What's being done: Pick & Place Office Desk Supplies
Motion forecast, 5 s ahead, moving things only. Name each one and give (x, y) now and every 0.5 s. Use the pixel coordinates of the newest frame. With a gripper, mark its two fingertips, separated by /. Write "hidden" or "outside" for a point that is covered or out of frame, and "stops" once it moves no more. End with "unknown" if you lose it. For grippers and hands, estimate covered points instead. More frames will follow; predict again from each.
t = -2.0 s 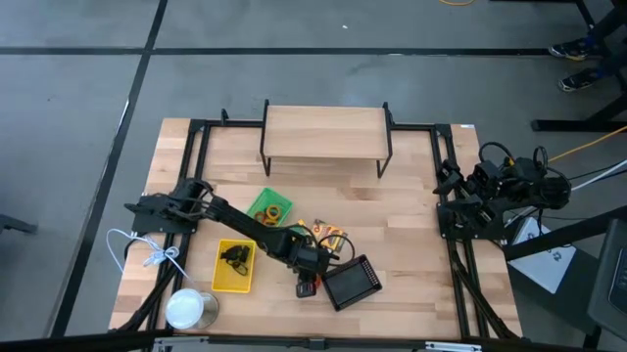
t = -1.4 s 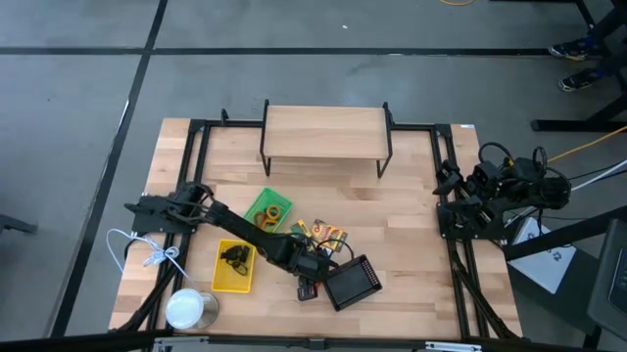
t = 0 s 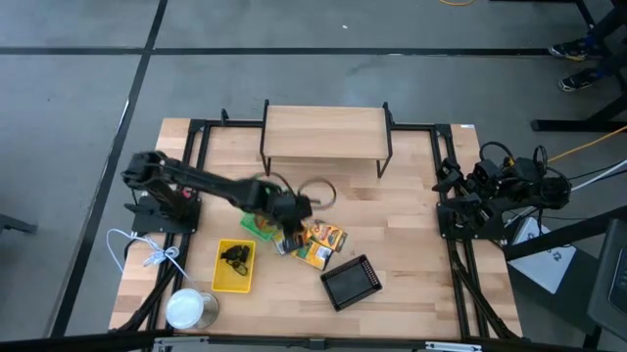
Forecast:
small orange tape dispenser: (298, 237) (284, 225) (271, 214) (267, 209) stops
robot's left gripper: (303, 234)/(304, 234) (285, 205)/(285, 206) (270, 205)/(271, 207) (284, 197)/(288, 202) (280, 167)/(281, 173) (257, 174)/(257, 180) (246, 184)/(245, 191) (238, 209)/(235, 215) (237, 219)/(234, 226) stops
robot's right gripper: (442, 202)/(432, 189) (438, 194)/(430, 182) (434, 180)/(426, 171) (433, 160)/(428, 156) (389, 167)/(389, 162) (332, 190)/(339, 184) (308, 211)/(316, 204) (300, 210)/(308, 204) (303, 207)/(313, 204) (301, 228)/(311, 225) (301, 233)/(311, 230)

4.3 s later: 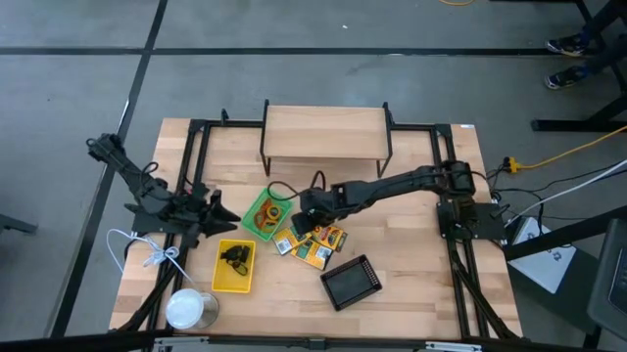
yellow battery pack with barcode: (291, 237) (291, 237) (290, 238) (287, 241) (277, 232) (304, 232) (330, 236) (344, 248) (351, 266) (355, 278) (355, 281)
robot's left gripper: (239, 221)/(236, 227) (240, 222)/(238, 228) (240, 223)/(237, 230) (237, 237)/(233, 245) (232, 246)/(227, 254) stops
robot's right gripper: (303, 226)/(312, 223) (302, 228)/(312, 225) (298, 233)/(306, 231) (297, 231)/(298, 231) (286, 225)/(286, 225) (313, 220)/(313, 220) (342, 222)/(342, 222) (366, 235)/(366, 235) (361, 260)/(361, 260) (368, 270)/(368, 270) (363, 272)/(370, 271)

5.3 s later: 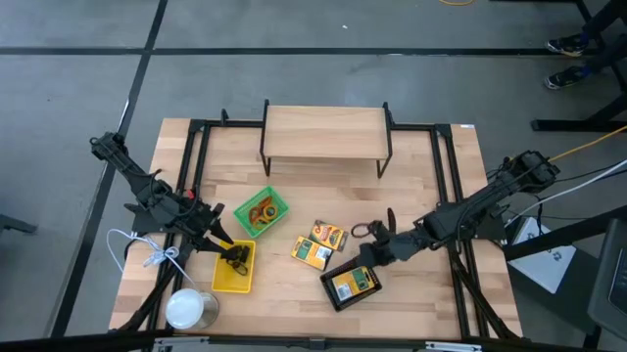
robot's left gripper: (232, 246)/(227, 254) (232, 246)/(227, 254) (232, 246)/(227, 254) (232, 246)/(227, 254) (232, 246)/(227, 254) (232, 246)/(227, 254) (238, 232)/(235, 240) (238, 199)/(236, 205) (251, 203)/(249, 206) (283, 245)/(286, 249) (293, 257)/(301, 260)
robot's right gripper: (348, 263)/(356, 262) (337, 236)/(344, 238) (309, 230)/(314, 225) (297, 237)/(299, 229) (302, 240)/(305, 231) (302, 242)/(305, 234) (279, 235)/(282, 229) (281, 186)/(284, 180) (300, 170)/(302, 162) (309, 184)/(309, 174) (347, 170)/(342, 158)

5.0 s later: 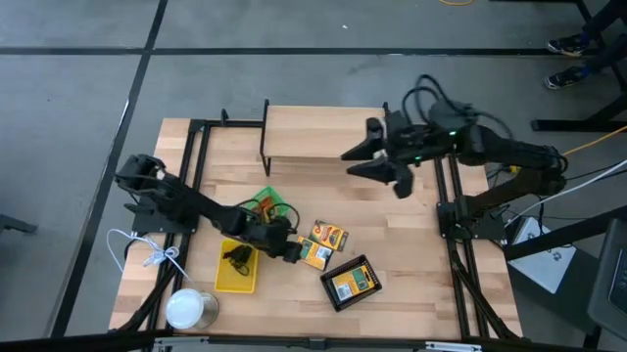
robot's left gripper: (293, 257)/(301, 260) (302, 252)/(311, 255) (287, 248)/(297, 252) (289, 252)/(299, 255) (297, 256)/(307, 259) (288, 252)/(298, 256) (290, 252)/(300, 255) (294, 255)/(304, 257) (297, 256)/(307, 259) (298, 237)/(309, 239) (296, 252)/(307, 251)
robot's right gripper: (347, 170)/(342, 158) (359, 169)/(353, 155) (359, 170)/(353, 156) (360, 175)/(353, 160) (360, 174)/(353, 160) (362, 181)/(354, 166) (362, 181)/(355, 167) (364, 186)/(356, 171) (366, 187)/(357, 172) (377, 182)/(367, 166) (386, 185)/(374, 169)

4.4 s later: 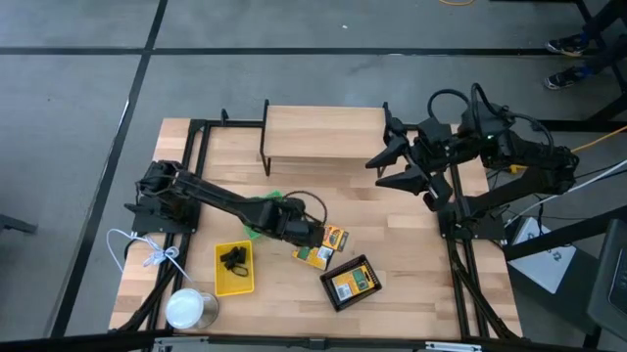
yellow battery pack with barcode: (313, 253) (314, 253) (314, 253) (315, 253) (315, 253) (322, 250) (330, 251) (336, 248) (337, 232) (364, 233) (362, 266)
yellow and red battery pack: (329, 236) (329, 236) (329, 236) (329, 236) (330, 235) (333, 230) (338, 226) (342, 223) stops
robot's left gripper: (300, 234)/(311, 237) (298, 250)/(308, 250) (305, 262)/(316, 260) (295, 258)/(307, 256) (292, 259)/(304, 257) (305, 248)/(317, 247) (321, 247)/(322, 247) (325, 238)/(325, 238) (333, 216)/(333, 216) (358, 227)/(358, 227) (359, 274)/(359, 274)
robot's right gripper: (376, 183)/(366, 166) (382, 185)/(371, 169) (402, 188)/(389, 173) (405, 194)/(390, 178) (403, 192)/(389, 176) (402, 191)/(389, 175) (392, 194)/(379, 178) (393, 192)/(379, 176) stops

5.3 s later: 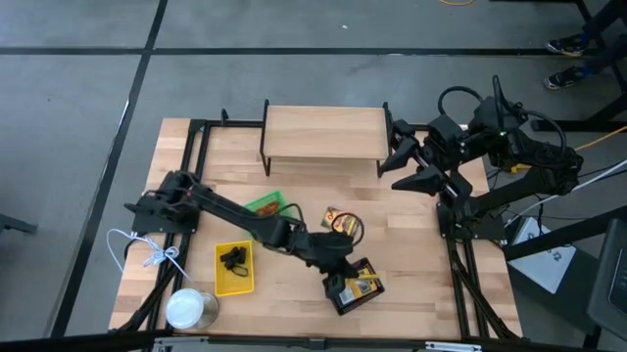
yellow battery pack with barcode: (361, 278) (356, 276) (346, 288) (347, 287) (349, 286) (352, 282) stops
robot's left gripper: (359, 274)/(359, 274) (354, 272)/(354, 272) (343, 288)/(343, 288) (340, 291)/(340, 291) (349, 269)/(349, 272) (349, 244)/(353, 253) (348, 264)/(348, 265) (345, 264)/(345, 264) (361, 257)/(361, 257) (365, 260)/(365, 260) (360, 272)/(360, 272)

